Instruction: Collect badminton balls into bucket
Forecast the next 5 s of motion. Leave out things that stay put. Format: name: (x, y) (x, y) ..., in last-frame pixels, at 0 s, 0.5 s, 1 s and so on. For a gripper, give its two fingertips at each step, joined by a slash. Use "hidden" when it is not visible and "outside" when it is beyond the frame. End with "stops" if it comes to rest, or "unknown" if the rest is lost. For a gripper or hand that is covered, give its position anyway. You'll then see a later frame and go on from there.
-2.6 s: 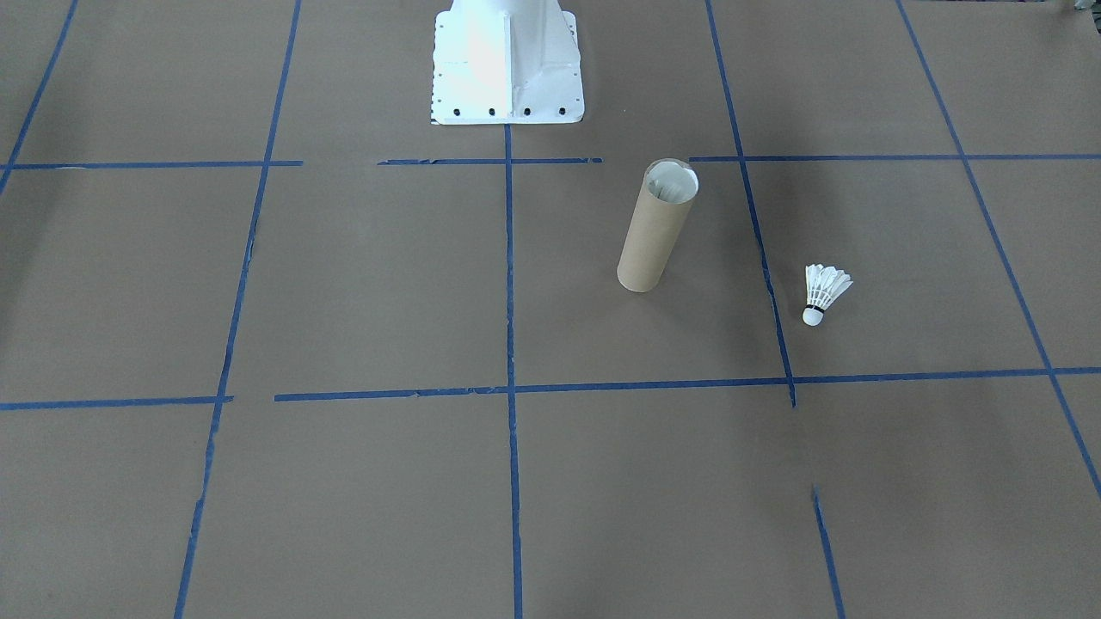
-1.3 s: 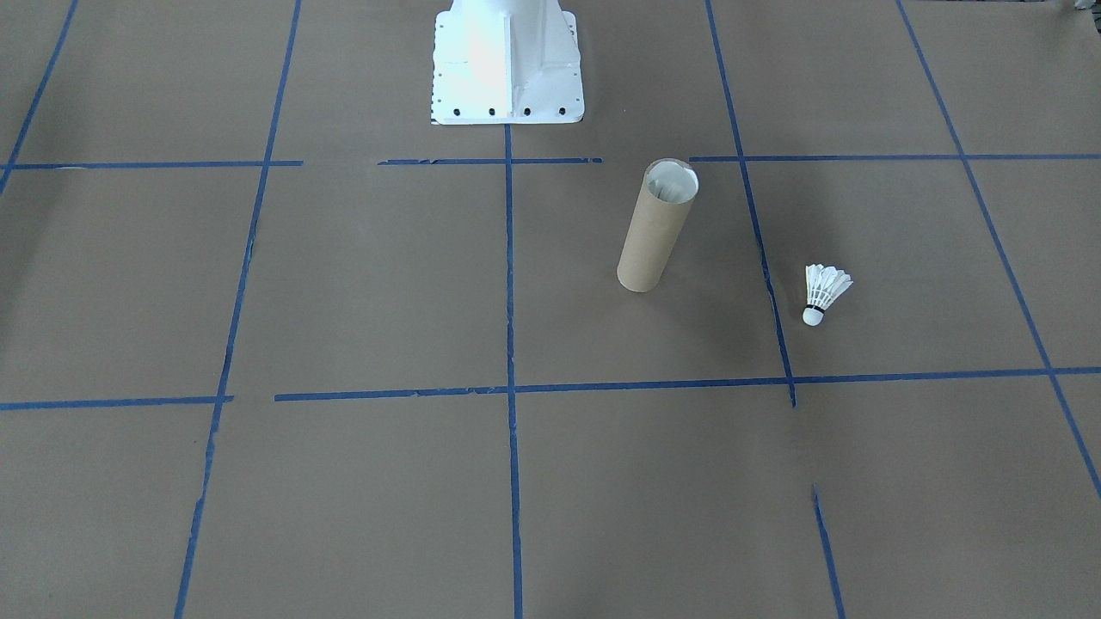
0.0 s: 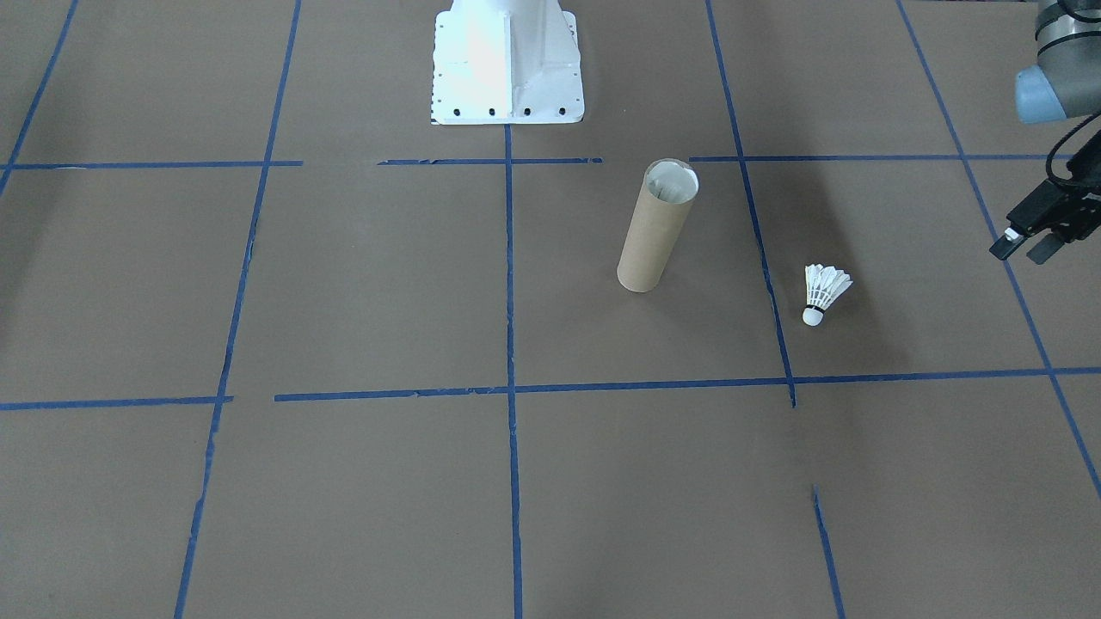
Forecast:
white feather shuttlecock: (824, 292) (824, 292) (824, 292) (824, 292) (824, 292) (824, 292) (824, 293) (824, 292) (809, 275) (812, 247) (821, 215)
black two-finger gripper: (996, 254)/(1034, 260) (929, 255)/(949, 265) (874, 256)/(881, 270) (851, 258)/(859, 275) (840, 260)/(848, 279) (839, 265)/(844, 284) (837, 271)/(841, 286) (834, 278)/(837, 281) (820, 262)/(823, 266) (818, 234)/(822, 237) (821, 200)/(825, 203)

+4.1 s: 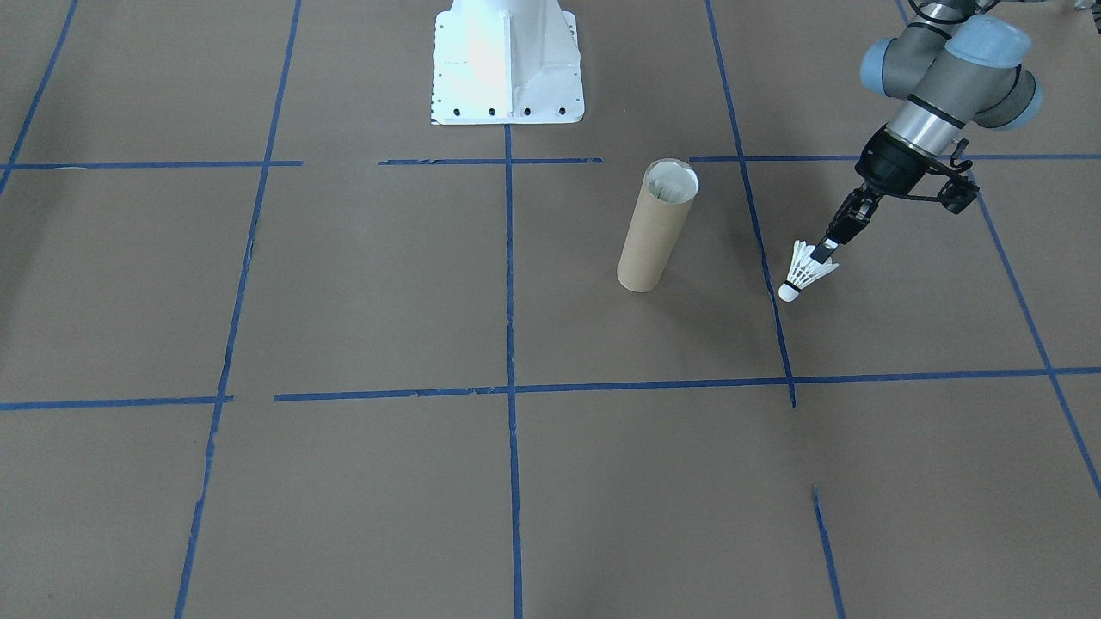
white feather shuttlecock: (805, 270) (814, 238) (823, 205) (799, 186) (762, 171) (724, 157) (704, 160) (687, 166) (677, 175) (669, 184) (669, 184)
black two-finger gripper: (815, 258)/(819, 261) (818, 224)/(823, 227) (821, 190)/(826, 194) (792, 172)/(797, 175) (749, 160)/(754, 163) (706, 148)/(711, 151) (686, 151)/(691, 155) (670, 157)/(675, 161) (654, 160)/(666, 167) (646, 161)/(665, 172) (688, 159)/(706, 175)

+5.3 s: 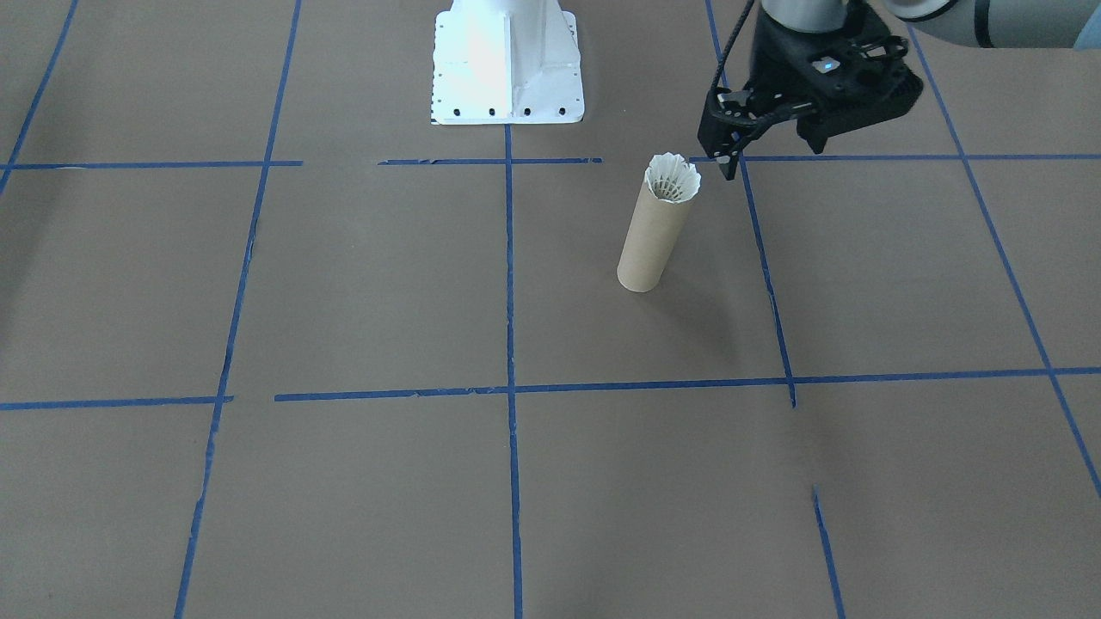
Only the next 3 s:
black two-finger gripper: (712, 158)/(729, 177) (907, 180)/(918, 202) (1046, 196)/(1053, 220) outside outside outside outside

